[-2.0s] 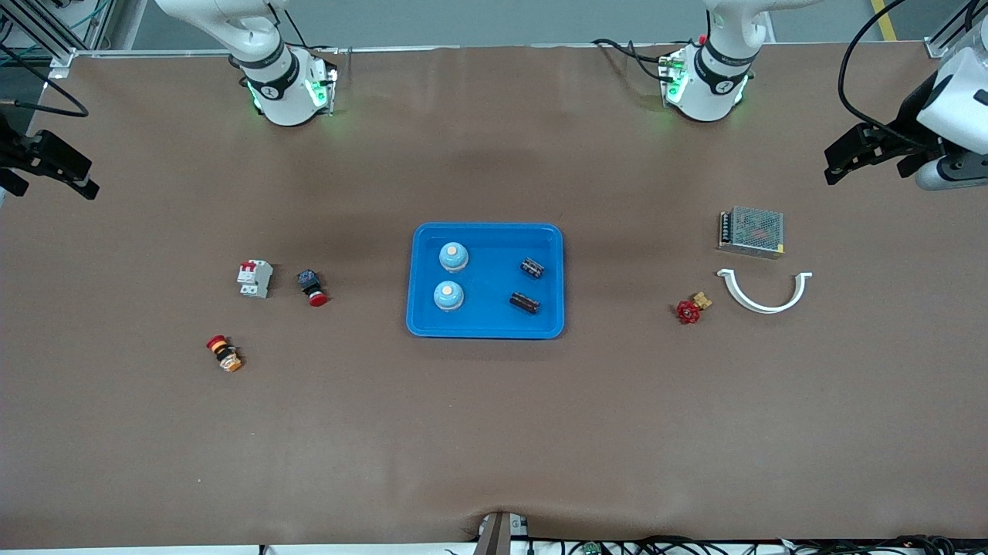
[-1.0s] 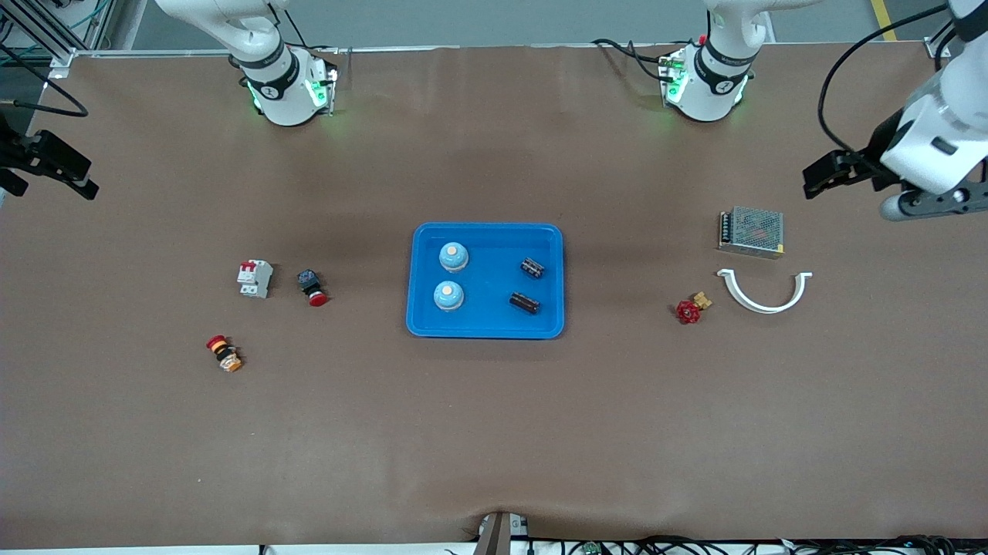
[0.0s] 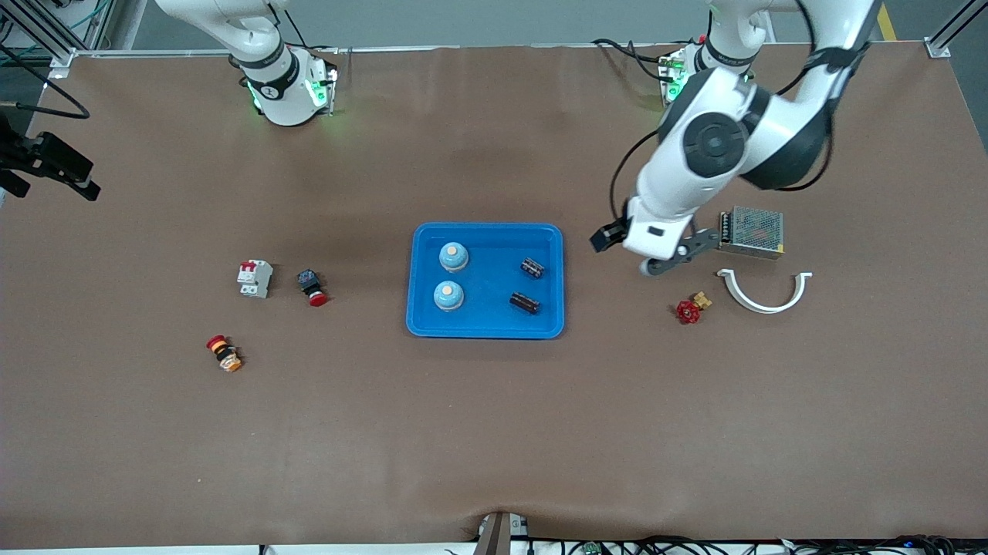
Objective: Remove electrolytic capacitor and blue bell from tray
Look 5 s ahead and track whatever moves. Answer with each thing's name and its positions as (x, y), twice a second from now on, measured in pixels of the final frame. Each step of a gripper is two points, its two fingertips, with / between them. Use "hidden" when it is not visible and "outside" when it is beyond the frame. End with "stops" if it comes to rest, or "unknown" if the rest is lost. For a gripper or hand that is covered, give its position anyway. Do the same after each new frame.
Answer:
robot's left gripper: (604, 246)/(645, 225) (547, 259)/(579, 231) (526, 272)/(547, 243) (523, 276)/(535, 257) (525, 273)/(532, 262) (529, 281)/(537, 271) (582, 284)/(592, 273) (665, 281)/(677, 272) (719, 272)/(733, 265) (745, 267)/(759, 262) (759, 272)/(773, 267)
robot's right gripper: (30, 193)/(95, 196) (46, 198)/(111, 200) (145, 199)/(209, 191) (294, 229)/(350, 228) (351, 262)/(401, 261) (383, 276)/(429, 273) (400, 292)/(443, 289) (407, 302)/(449, 298) (416, 302)/(457, 298) (421, 302)/(461, 298) (429, 297)/(469, 292)

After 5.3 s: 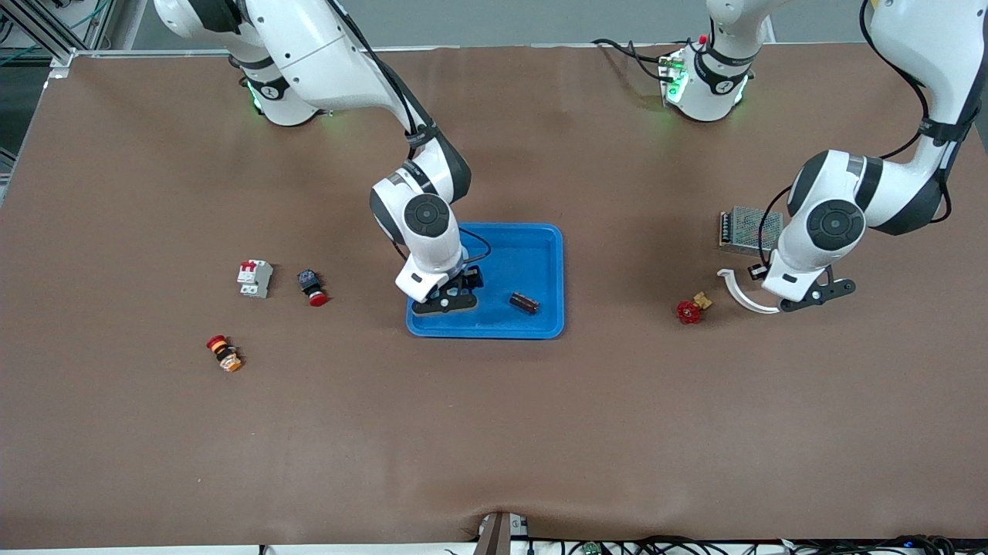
blue bell: hidden hidden hidden hidden hidden (408, 303) (355, 311) hidden (150, 318) (146, 313) (147, 305)
robot's left gripper: (768, 274)/(781, 269) (760, 277)/(773, 272) (755, 276)/(768, 272) (758, 278)/(780, 271) (757, 293)/(798, 281) (727, 303)/(768, 285) (644, 306)/(679, 280) (561, 307)/(590, 277) (523, 310)/(544, 285) (520, 312)/(534, 293) (521, 308)/(529, 297)
robot's right gripper: (430, 296)/(469, 291) (430, 297)/(469, 292) (430, 298)/(469, 293) (436, 299)/(464, 296) (434, 299)/(462, 296) (389, 304)/(419, 296) (308, 321)/(337, 303) (205, 342)/(231, 316) (150, 336)/(172, 309) (133, 328)/(151, 301) (137, 317)/(154, 292)

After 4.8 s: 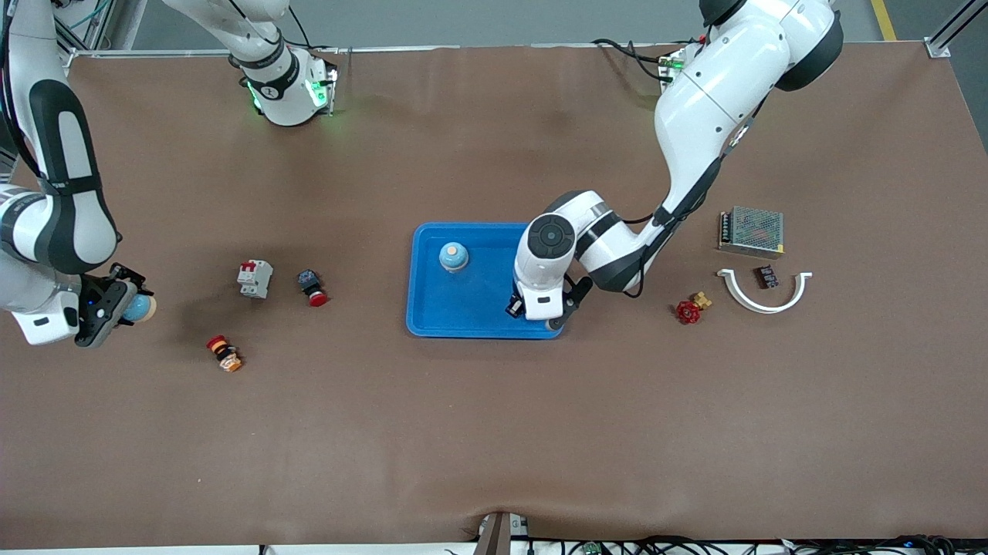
blue bell: (140, 307) (156, 302) (165, 301) (176, 304) (192, 307) stops
robot's left gripper: (519, 310)/(531, 294) (522, 313)/(530, 304) (572, 320)/(582, 310) (646, 324)/(658, 314) (704, 329)/(717, 321) (746, 335)/(759, 328) (756, 336)/(769, 330) (756, 332)/(768, 327) (757, 334)/(769, 328) (753, 346)/(791, 328) (775, 349)/(822, 334)
robot's right gripper: (130, 321)/(148, 295) (146, 315)/(163, 290) (156, 314)/(173, 290) (166, 317)/(183, 293) (182, 320)/(197, 296) (185, 320)/(201, 296) (181, 325)/(204, 292) (178, 322)/(204, 288) (213, 291)/(252, 265) (277, 264)/(325, 254) (360, 243)/(408, 245)

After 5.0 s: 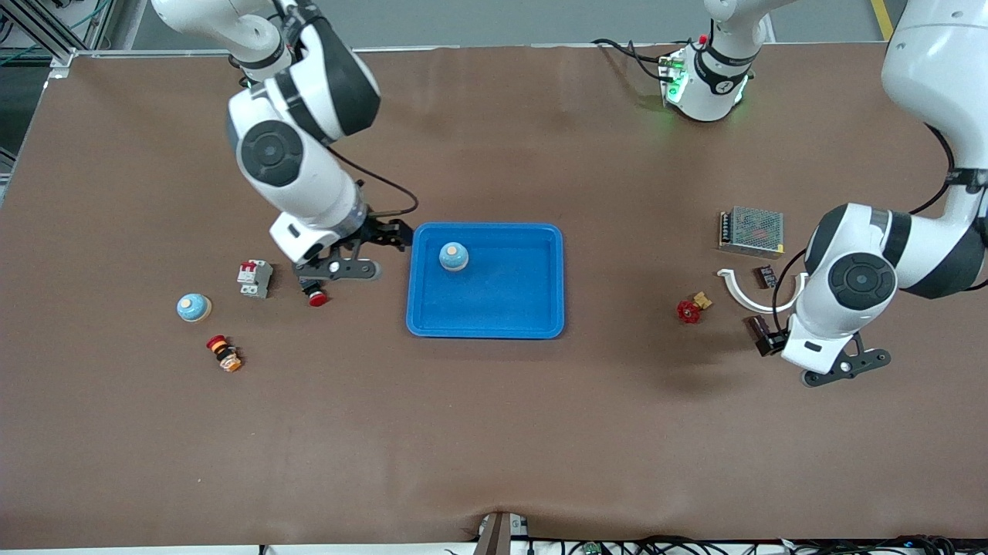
blue bell: (452, 256) (452, 256) (452, 256) (452, 256) hidden hidden hidden hidden hidden hidden (333, 299)
robot's left gripper: (773, 351)/(819, 335) (794, 337)/(846, 324) (826, 318)/(886, 306) (827, 297)/(889, 286) (827, 267)/(893, 257) (810, 240)/(877, 230) (820, 224)/(885, 215) (818, 212)/(883, 204) (819, 202)/(885, 196) stops
robot's right gripper: (353, 245)/(401, 246) (404, 245)/(447, 248) (425, 242)/(466, 245) (432, 252)/(471, 254) (436, 256)/(475, 258) (437, 258)/(475, 260) (434, 260)/(472, 261) (441, 261)/(467, 262) (439, 258)/(466, 259) (398, 265)/(428, 263) (326, 298)/(356, 288)

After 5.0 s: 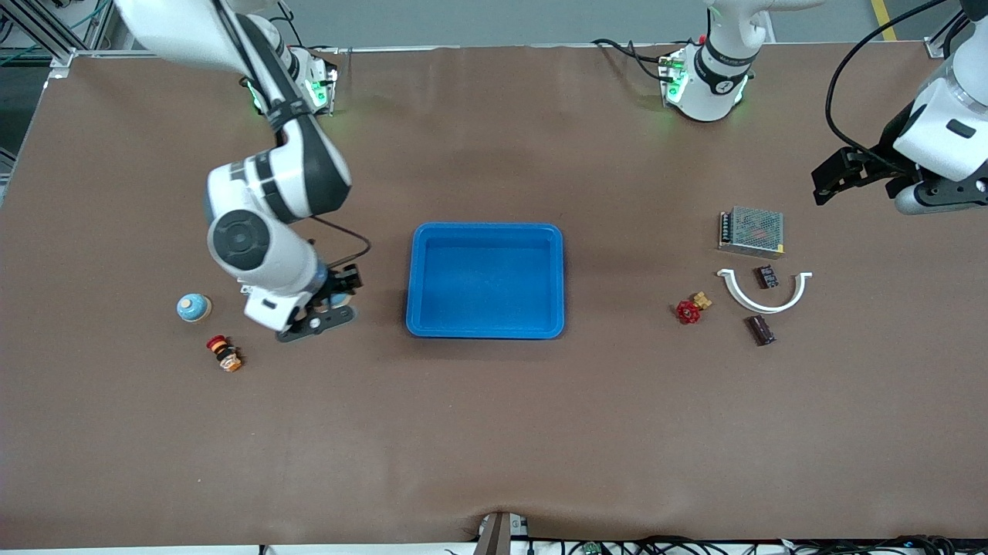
blue bell: (333, 299) (310, 313) (287, 326) (264, 339) (272, 338) (274, 336) (275, 336) (275, 336) hidden hidden (275, 336)
robot's right gripper: (322, 300)/(352, 290) (261, 334)/(290, 317) (252, 353)/(276, 333) (251, 355)/(272, 333) (260, 352)/(280, 331) (263, 350)/(283, 329) (263, 351)/(285, 329) (264, 352)/(295, 323) (270, 320)/(309, 296) (231, 261)/(286, 245) (172, 166)/(238, 154)

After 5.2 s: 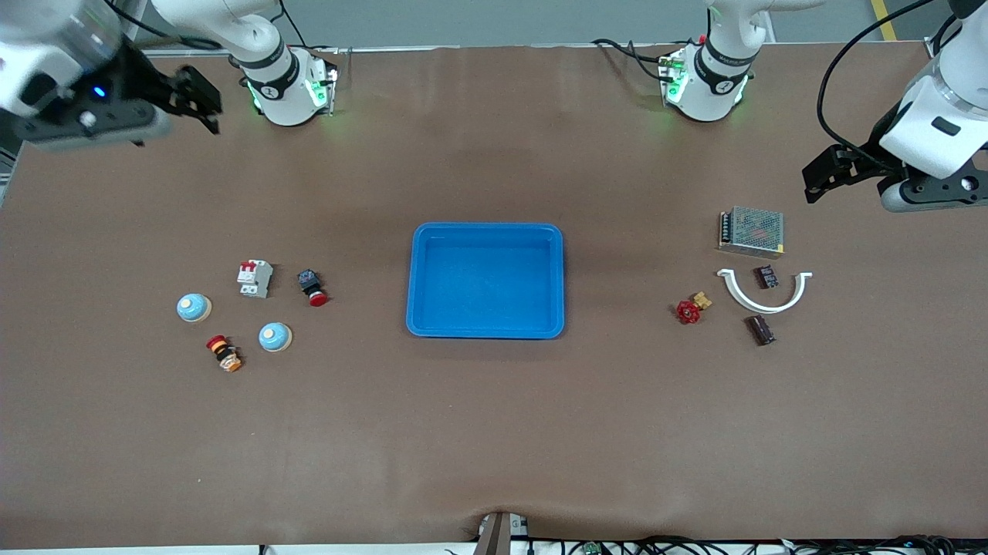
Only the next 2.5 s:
robot's right gripper: (144, 138)/(213, 127) (57, 136)/(129, 131) outside/(46, 161) outside/(55, 192) outside/(70, 195) (14, 209)/(83, 208)

